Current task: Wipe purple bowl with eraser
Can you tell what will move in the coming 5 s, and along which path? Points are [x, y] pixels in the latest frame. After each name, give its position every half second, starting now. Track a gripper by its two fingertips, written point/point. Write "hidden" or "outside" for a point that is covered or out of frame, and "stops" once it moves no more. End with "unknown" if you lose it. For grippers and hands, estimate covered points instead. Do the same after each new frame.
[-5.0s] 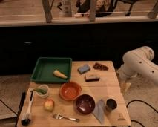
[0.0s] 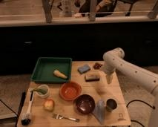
robot's right gripper: [107, 84]/[100, 71] [106, 84]/[98, 72] [104, 85]/[96, 72] [103, 85]/[95, 73] [102, 85]/[94, 73] [101, 86]/[94, 74] [101, 86]/[94, 74] [101, 87]/[94, 75] stops

